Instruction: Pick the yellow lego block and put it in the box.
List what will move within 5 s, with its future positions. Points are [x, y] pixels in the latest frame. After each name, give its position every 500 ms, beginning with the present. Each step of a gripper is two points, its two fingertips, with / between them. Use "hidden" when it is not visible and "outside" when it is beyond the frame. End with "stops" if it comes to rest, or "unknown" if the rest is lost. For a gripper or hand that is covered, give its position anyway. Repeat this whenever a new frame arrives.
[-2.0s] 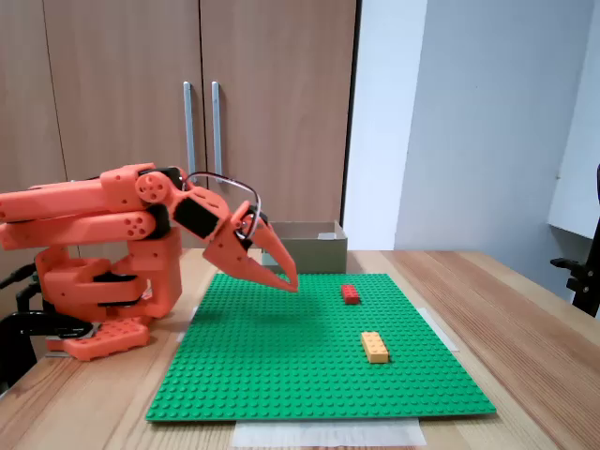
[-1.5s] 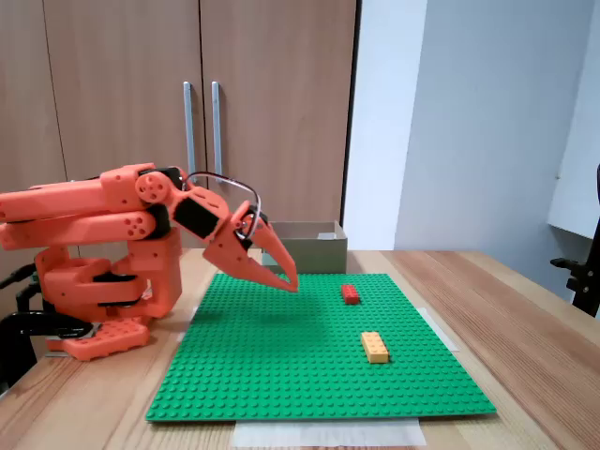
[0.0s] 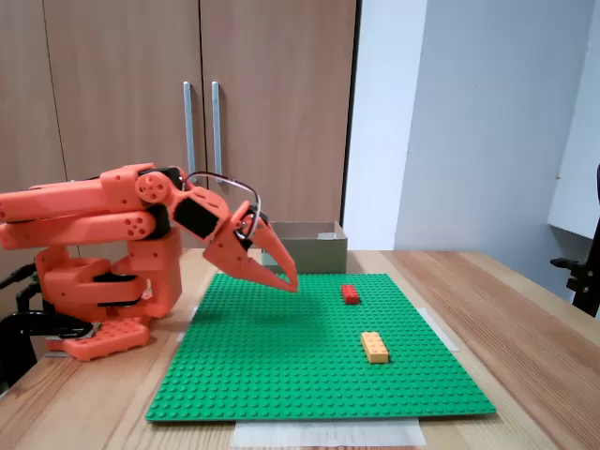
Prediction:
gripper: [290, 308]/[290, 308] [290, 308]/[290, 308] [290, 308]/[290, 308] [290, 308]/[290, 308] [290, 308]/[290, 308] [290, 308]/[290, 308] [289, 304]/[289, 304] [281, 267]/[281, 267] [305, 228]/[305, 228] [337, 258]/[359, 250] [351, 278]/[393, 266]

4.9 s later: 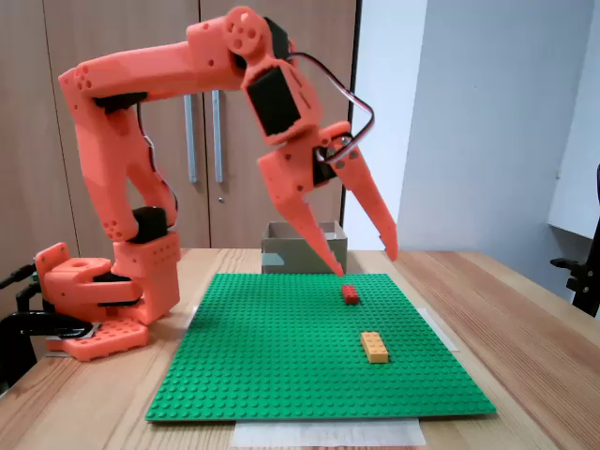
yellow lego block: [374, 347] [374, 347] [374, 347] [374, 347] [374, 347] [374, 347] [374, 347] [373, 346] [370, 345] [367, 344] [361, 343]
gripper: [348, 278]/[389, 266] [360, 277]/[406, 264] [362, 299]/[413, 291] [359, 296]/[407, 293] [367, 314]/[410, 313] [366, 327]/[407, 328] [354, 340]/[394, 342] [354, 349]/[395, 351] [354, 353]/[393, 354] [356, 352]/[377, 353] [354, 351]/[363, 351]

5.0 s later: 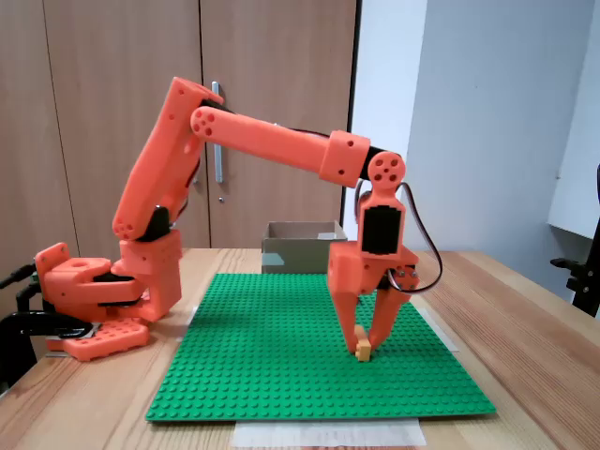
yellow lego block: [361, 343] [354, 341] [351, 296] [359, 218] [364, 182] [358, 159] [331, 170] [312, 187] [308, 202] [304, 216] [301, 227]
gripper: [354, 351]/[363, 351] [348, 348]/[356, 348] [347, 306]/[356, 306] [359, 231]/[367, 227] [361, 185]/[367, 180] [358, 164]/[362, 159] [333, 183]/[337, 179] [308, 193]/[312, 190] [304, 206]/[307, 204] [300, 222]/[304, 220] [298, 235]/[301, 233]

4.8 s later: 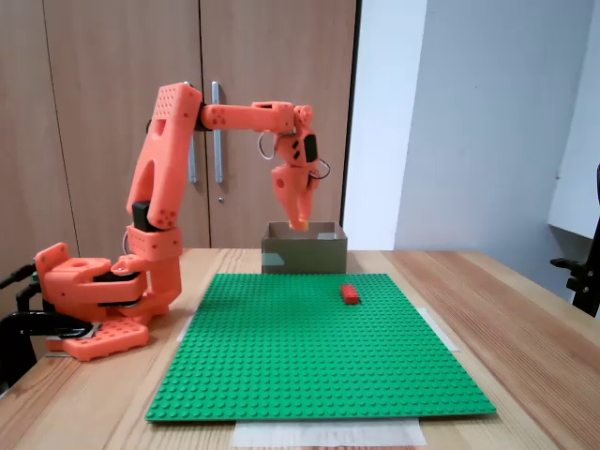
gripper: [298, 230]/[302, 228] [292, 242]/[295, 241] [299, 249]/[302, 247] [303, 255]/[306, 253] [298, 254]/[301, 252] [300, 256]/[304, 254] [300, 258]/[310, 253] [303, 231]/[312, 225] [311, 208]/[322, 199] [344, 179]/[357, 163] [359, 166]/[367, 153]

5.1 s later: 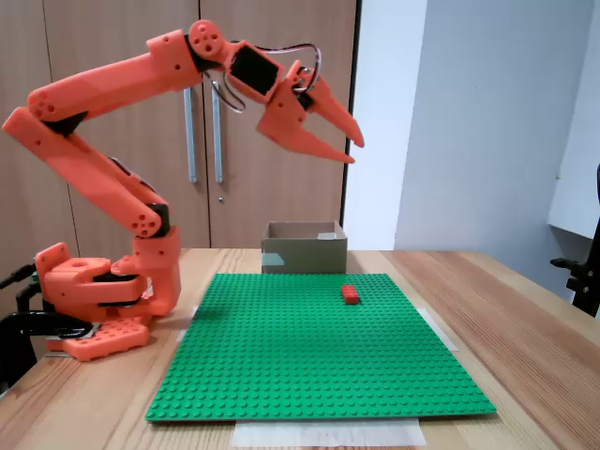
gripper: [357, 164]/[364, 153] [347, 170]/[347, 170] [330, 211]/[330, 211] [307, 268]/[307, 268] [298, 296]/[298, 296] [291, 310]/[291, 310] stops

